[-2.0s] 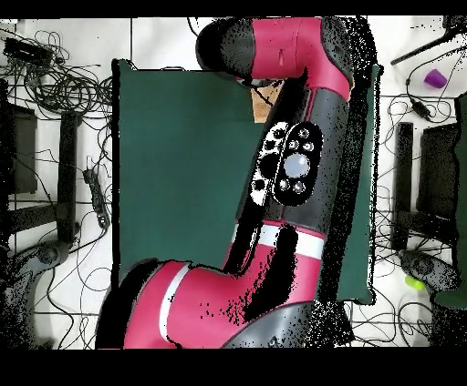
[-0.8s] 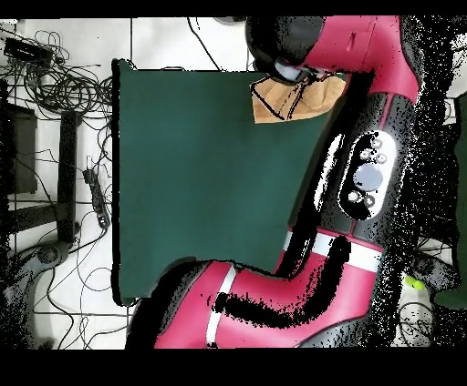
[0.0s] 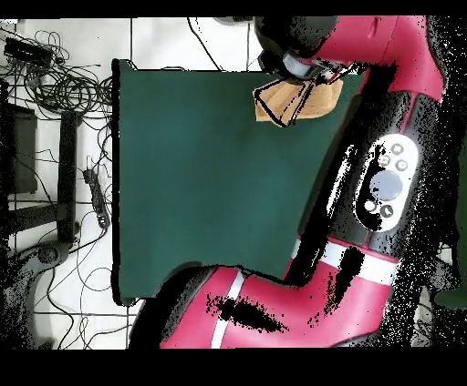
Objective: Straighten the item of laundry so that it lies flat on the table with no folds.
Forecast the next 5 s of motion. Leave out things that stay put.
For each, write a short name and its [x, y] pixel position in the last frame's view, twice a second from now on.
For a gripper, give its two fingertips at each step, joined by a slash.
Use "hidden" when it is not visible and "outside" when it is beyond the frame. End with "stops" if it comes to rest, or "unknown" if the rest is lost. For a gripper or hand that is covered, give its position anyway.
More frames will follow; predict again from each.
tan towel: [297, 99] [308, 117] [349, 139] [357, 159] [345, 171] [332, 178] [334, 187] [334, 189] [328, 180] [330, 165] [325, 164]
gripper: [319, 69]/[319, 69] [339, 90]/[339, 90] [401, 117]/[401, 117] [422, 148]/[422, 148] [395, 157]/[395, 157] [378, 165]/[378, 165] [384, 178]/[384, 178] [387, 178]/[387, 178] [373, 169]/[373, 169] [368, 153]/[368, 153] [359, 156]/[359, 156]

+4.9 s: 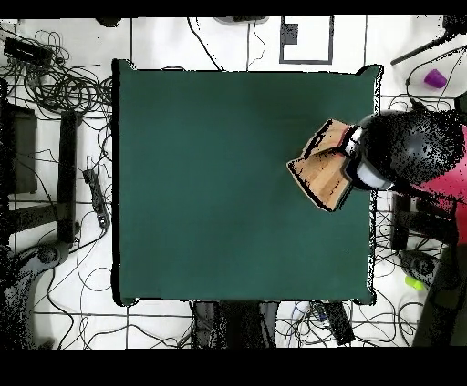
tan towel: [326, 165] [320, 160] [320, 152] [319, 140] [317, 133] [317, 130] [317, 126] [315, 120] [310, 112] [298, 101] [289, 94]
gripper: [362, 154]/[362, 154] [341, 162]/[341, 162] [333, 150]/[333, 150] [331, 109]/[331, 109] [308, 94]/[308, 94] [307, 92]/[307, 92] [299, 79]/[299, 79] [289, 71]/[289, 71] [269, 65]/[269, 65] [255, 58]/[255, 58] [240, 54]/[240, 54]

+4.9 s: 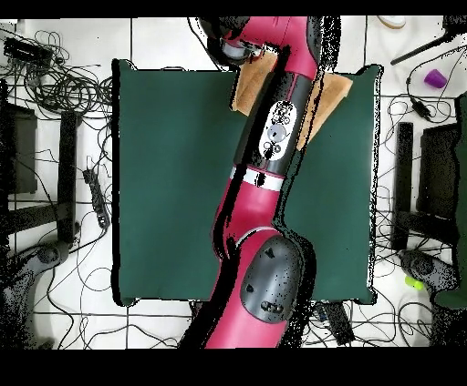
tan towel: [290, 95] [284, 91] [284, 89] [280, 89] stops
gripper: [242, 54]/[242, 54] [238, 56]/[238, 56] [249, 54]/[249, 54] [243, 52]/[258, 56] [245, 52]/[260, 56] [251, 48]/[266, 52] [270, 41]/[287, 45] [316, 57]/[334, 60] [317, 62]/[335, 64] [275, 63]/[292, 64] [262, 60]/[278, 62]

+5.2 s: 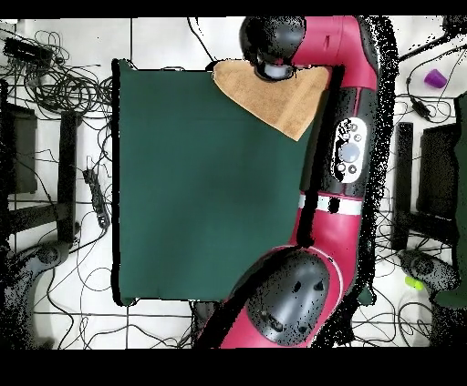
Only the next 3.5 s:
gripper: [269, 61]/[284, 63] [297, 63]/[312, 68] [302, 71]/[316, 76] [295, 70]/[308, 75] [294, 72]/[308, 78] [304, 68]/[317, 73] [298, 68]/[311, 74] [296, 63]/[309, 70]

